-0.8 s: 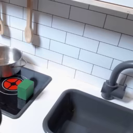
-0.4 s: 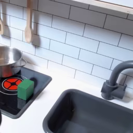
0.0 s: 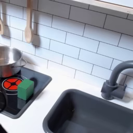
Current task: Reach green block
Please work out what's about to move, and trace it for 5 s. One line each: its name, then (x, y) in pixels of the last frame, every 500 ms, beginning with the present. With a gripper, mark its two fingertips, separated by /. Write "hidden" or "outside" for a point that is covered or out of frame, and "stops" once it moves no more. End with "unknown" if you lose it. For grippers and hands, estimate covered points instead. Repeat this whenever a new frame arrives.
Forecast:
gripper: outside outside outside/(9, 112) outside/(20, 98) (7, 81)/(27, 88) (12, 77)/(32, 84) (16, 75)/(34, 81) (19, 75)/(36, 81) (17, 77)/(34, 83) (18, 80)/(34, 86) (19, 83)/(34, 89)

